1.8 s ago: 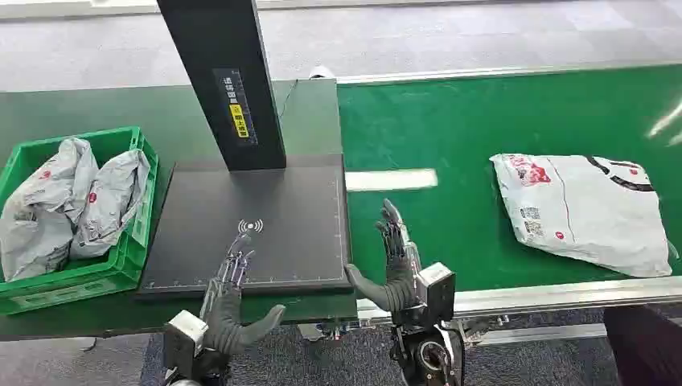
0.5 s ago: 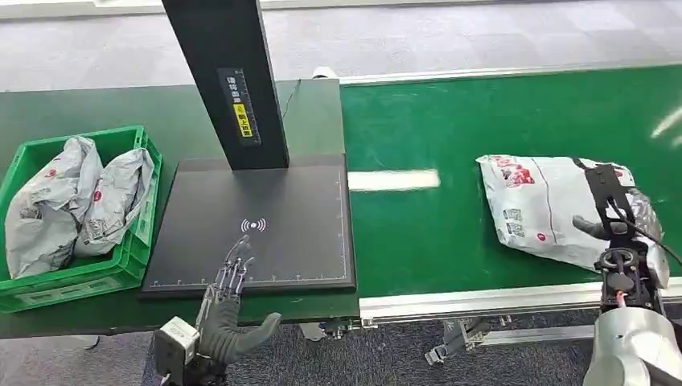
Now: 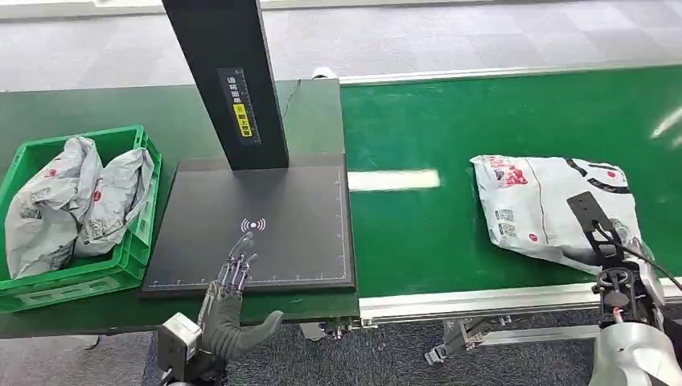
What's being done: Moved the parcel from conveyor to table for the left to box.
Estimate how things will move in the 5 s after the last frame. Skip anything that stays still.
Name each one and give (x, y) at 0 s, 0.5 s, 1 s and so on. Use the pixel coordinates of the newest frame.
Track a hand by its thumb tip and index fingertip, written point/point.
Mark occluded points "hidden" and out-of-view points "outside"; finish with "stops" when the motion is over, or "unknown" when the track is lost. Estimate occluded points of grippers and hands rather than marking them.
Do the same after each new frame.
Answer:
white plastic parcel with red and black print: (559, 211) (551, 211) (542, 211) (537, 212) (530, 213) (522, 214) (520, 215) (520, 217) (510, 222) (500, 224) (493, 225)
left robot hand: (279, 314)/(250, 234) (282, 312)/(255, 230) (283, 309)/(257, 229) (280, 315)/(253, 235) (282, 315)/(255, 236) (289, 312)/(263, 233) (296, 308)/(273, 230) (301, 305)/(278, 229) (301, 306)/(279, 230) (299, 313)/(276, 236) (296, 311)/(270, 236)
right robot hand: (564, 252)/(614, 221) (570, 259)/(612, 240) (558, 273)/(597, 259) (577, 226)/(621, 184) (560, 213)/(602, 158) (524, 228)/(567, 189) (513, 252)/(551, 221) (519, 262)/(548, 232) (528, 250)/(554, 223) (545, 203)/(572, 173) (522, 193)/(556, 150)

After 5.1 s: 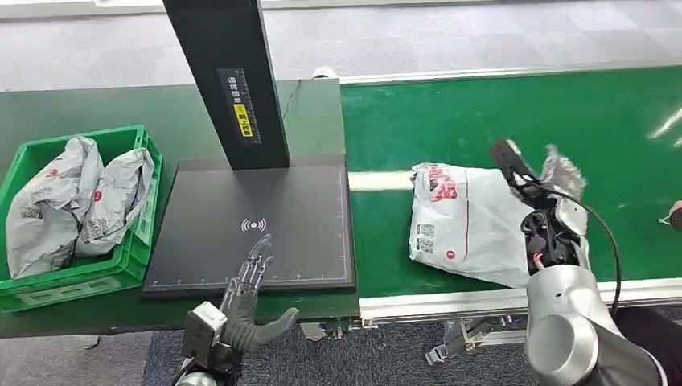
white plastic parcel with red and black print: (491, 225) (485, 225) (484, 219) (487, 190) (537, 115) (423, 113) (351, 155) (279, 196) (272, 208) (265, 219) (265, 225)
left robot hand: (295, 310)/(269, 236) (300, 307)/(276, 232) (304, 304)/(282, 231) (302, 309)/(280, 237) (297, 309)/(270, 238) (301, 304)/(275, 233) (298, 302)/(271, 234) (295, 300)/(266, 235) (281, 284)/(248, 224) (267, 268)/(230, 213) (269, 259)/(236, 206)
right robot hand: (516, 193)/(551, 147) (471, 239)/(517, 208) (474, 249)/(508, 220) (491, 196)/(515, 176) (533, 162)/(567, 145) (434, 150)/(461, 130) (366, 172)/(386, 148) (298, 194)/(311, 166) (302, 202)/(328, 156) (306, 210)/(345, 147) (308, 216)/(355, 141)

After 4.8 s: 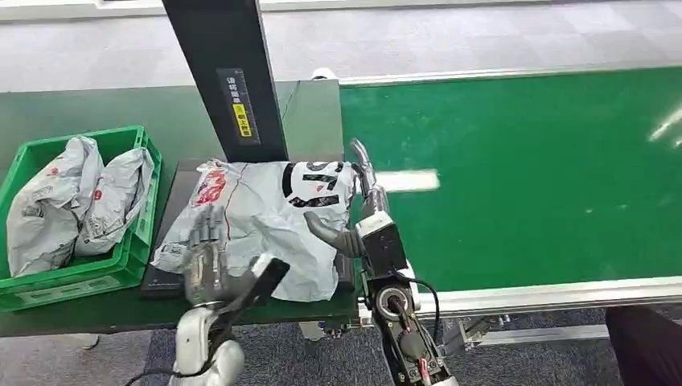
white plastic parcel with red and black print: (261, 226) (271, 223) (278, 220) (267, 209) (155, 185) (67, 150) (37, 111) (6, 72) (17, 115) (39, 138) (44, 141)
left robot hand: (259, 259)/(220, 207) (284, 259)/(260, 205) (302, 256)/(291, 208) (268, 231)/(252, 212) (121, 237)/(101, 225) (30, 215)/(12, 202) (17, 155)/(6, 144) (4, 96)/(0, 85) (6, 115)/(0, 112) (33, 104)/(9, 108) (137, 185)/(103, 155)
right robot hand: (308, 215)/(355, 141) (307, 217)/(354, 141) (306, 219)/(354, 144) (311, 231)/(358, 158) (317, 238)/(364, 166) (316, 243)/(363, 171) (312, 248)/(356, 175) (308, 254)/(350, 179) (309, 255)/(351, 180) (312, 257)/(356, 182) (334, 257)/(377, 189)

